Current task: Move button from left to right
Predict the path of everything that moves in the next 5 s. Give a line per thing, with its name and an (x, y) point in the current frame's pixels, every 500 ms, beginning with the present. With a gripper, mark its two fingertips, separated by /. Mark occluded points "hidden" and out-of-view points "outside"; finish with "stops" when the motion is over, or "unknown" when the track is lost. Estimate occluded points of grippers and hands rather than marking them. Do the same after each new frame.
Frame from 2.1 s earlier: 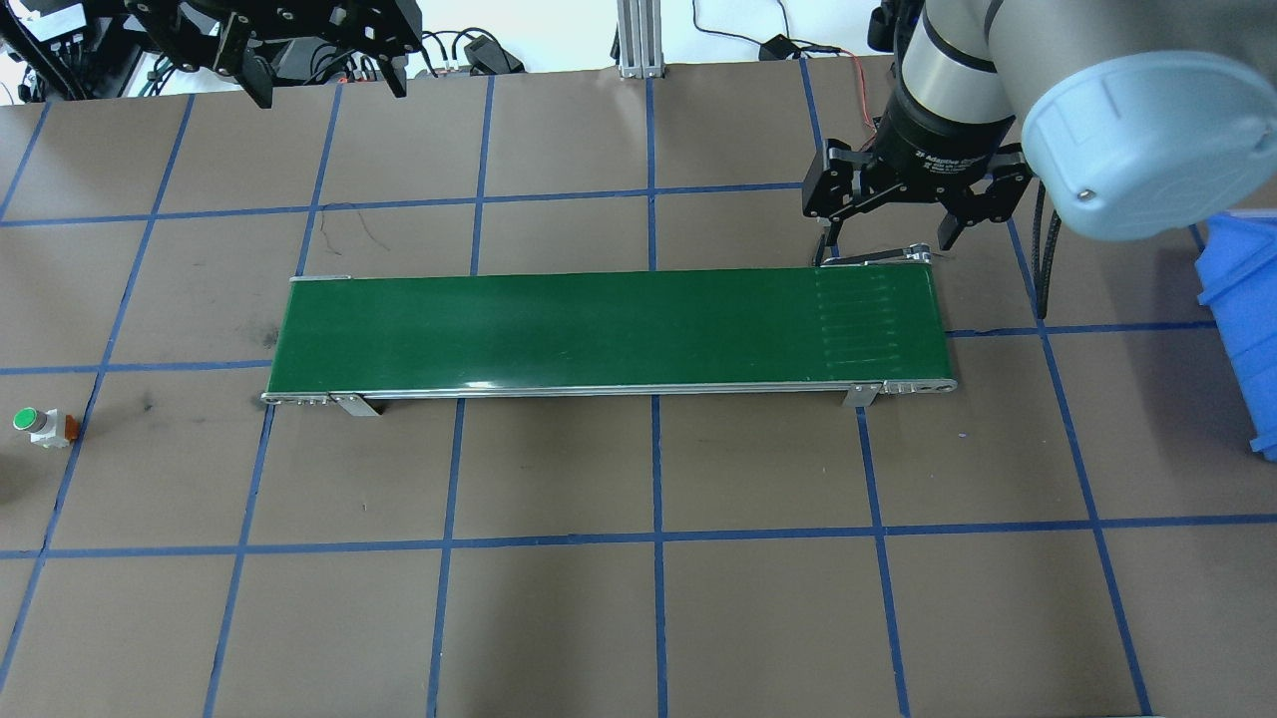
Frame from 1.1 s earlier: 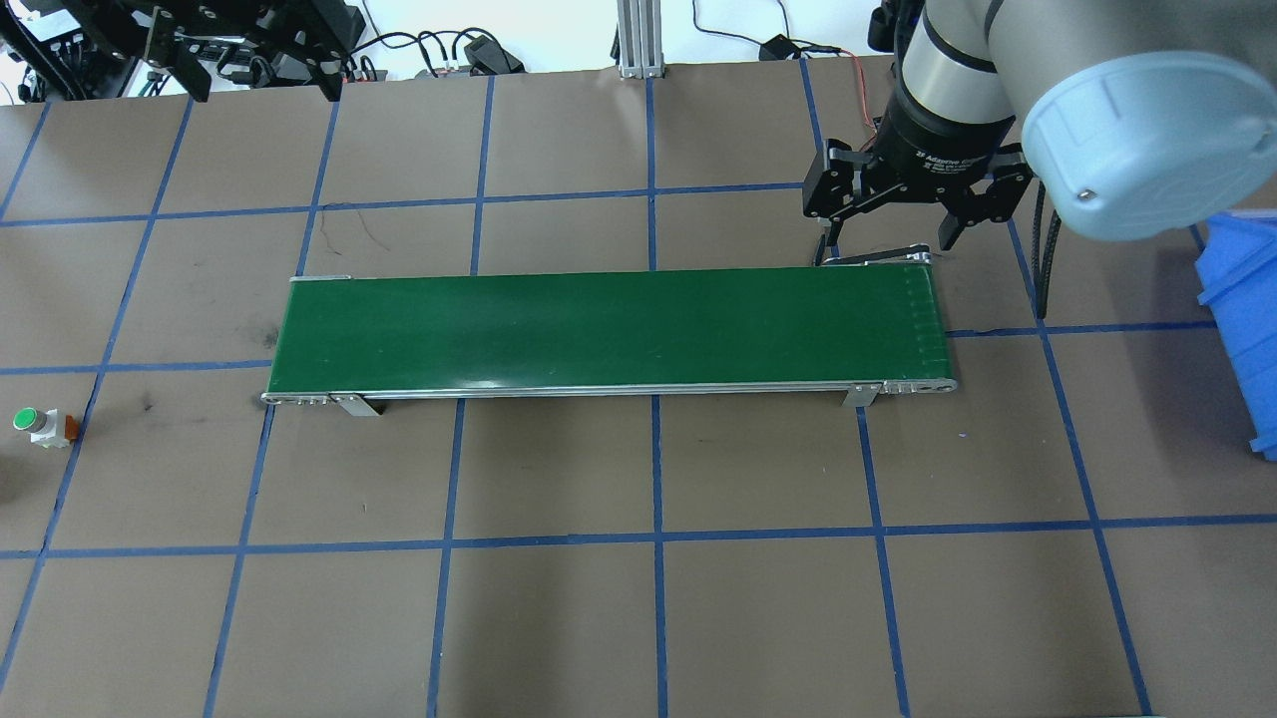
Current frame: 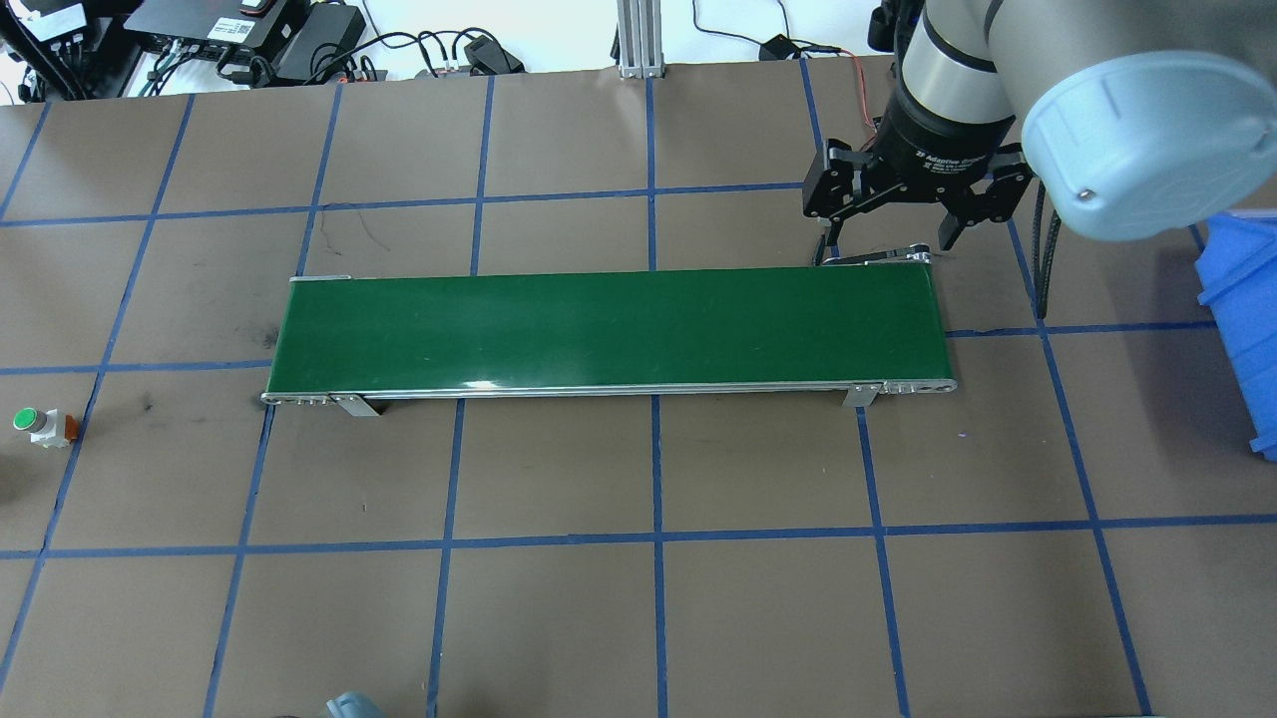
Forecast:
green push button with white body: (46, 425) (46, 425) (46, 425) (46, 425) (46, 425) (46, 425) (46, 425) (46, 427) (46, 432) (34, 427) (70, 387)
robot's left gripper: outside outside outside outside/(25, 408) outside/(52, 402) outside/(70, 403) (14, 424)/(67, 411) (31, 424)/(59, 418) (46, 425)/(48, 424) (40, 430)/(41, 430) (53, 373)/(55, 372)

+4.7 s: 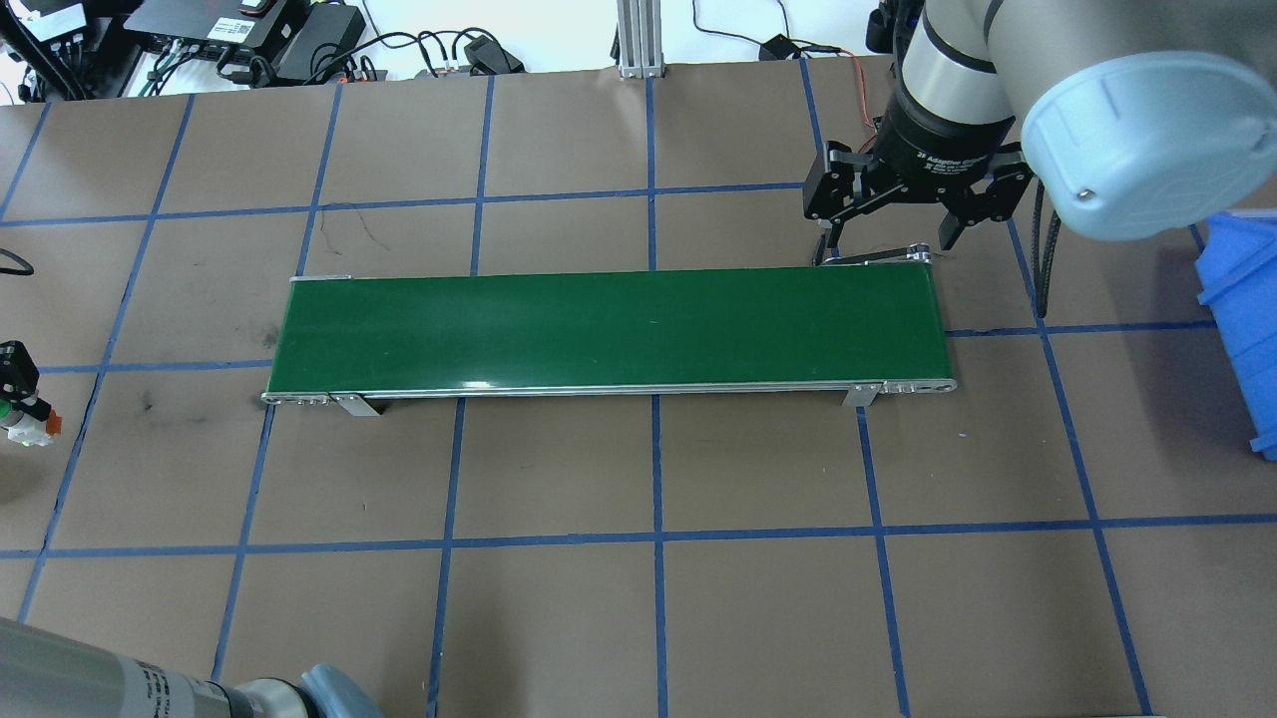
green push button with white body: (26, 423) (100, 361) (198, 314) (312, 310) (346, 322) (351, 323) (353, 325) (364, 329) (395, 331) (436, 330) (477, 329)
robot's left gripper: (25, 419)/(27, 418) (99, 338)/(101, 337) (215, 307)/(215, 307) (315, 312)/(315, 312) (344, 324)/(344, 324) (345, 330)/(350, 321) (344, 334)/(352, 319) (327, 357)/(362, 293) (304, 360)/(340, 298) (293, 347)/(334, 285) (272, 281)/(345, 228)
robot's right gripper: (833, 239)/(940, 241) (833, 238)/(940, 241) (833, 239)/(940, 242) (833, 239)/(940, 242) (833, 239)/(940, 242) (833, 239)/(940, 242) (833, 239)/(939, 242) (833, 239)/(940, 242) (833, 239)/(940, 242) (832, 241)/(938, 244) (816, 287)/(914, 290)

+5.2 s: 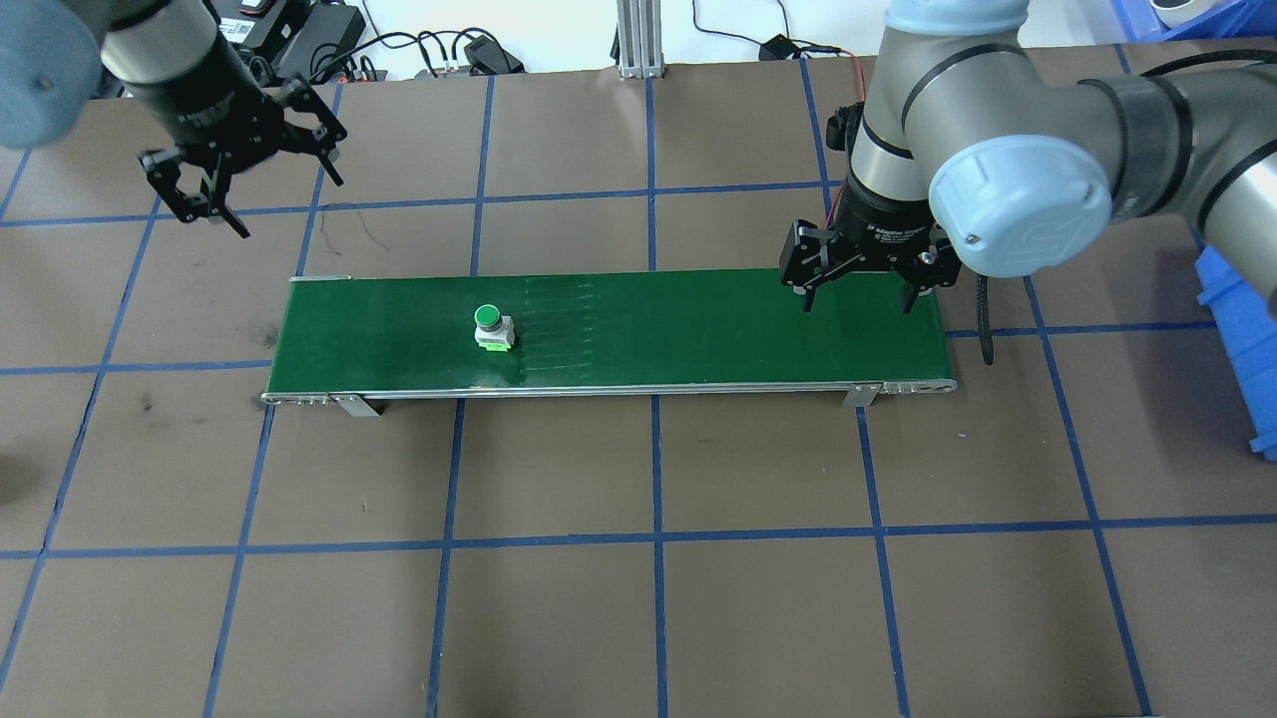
green push button with white body: (493, 329) (536, 327) (576, 325) (624, 325) (664, 323) (716, 323) (761, 322) (797, 320) (867, 264) (1013, 218) (1101, 205)
robot's left gripper: (247, 227)/(334, 179) (244, 142)/(363, 121) (263, 132)/(389, 106) (264, 127)/(392, 100) (286, 153)/(411, 125) (301, 183)/(423, 154) stops
robot's right gripper: (808, 306)/(900, 308) (790, 305)/(873, 307) (768, 282)/(843, 297) (770, 281)/(841, 298) (767, 284)/(839, 301) (740, 284)/(813, 306) (737, 301)/(804, 319) (794, 330)/(798, 331) (850, 277)/(856, 277) (996, 226)/(1004, 224) (1197, 220)/(1203, 216)

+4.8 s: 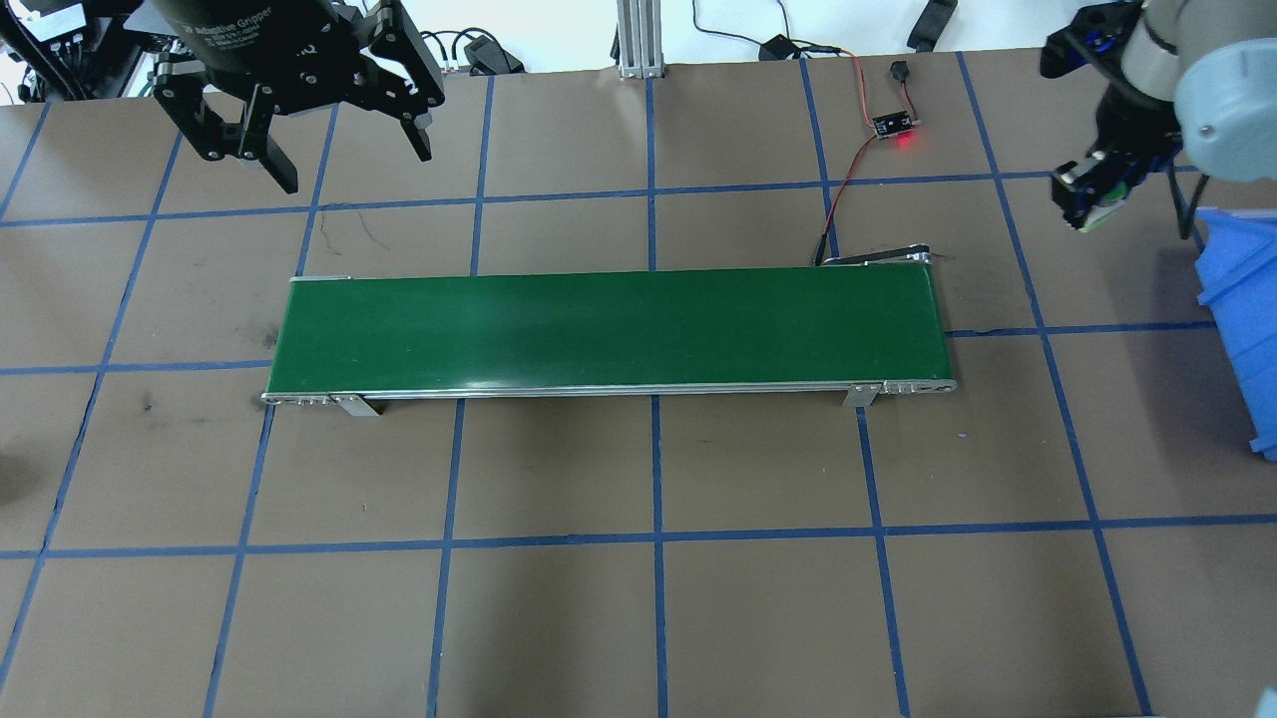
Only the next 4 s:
robot's right gripper: (1134, 215)/(1140, 211) outside outside outside outside outside outside (1223, 305)/outside (1001, 249)/(1108, 223)

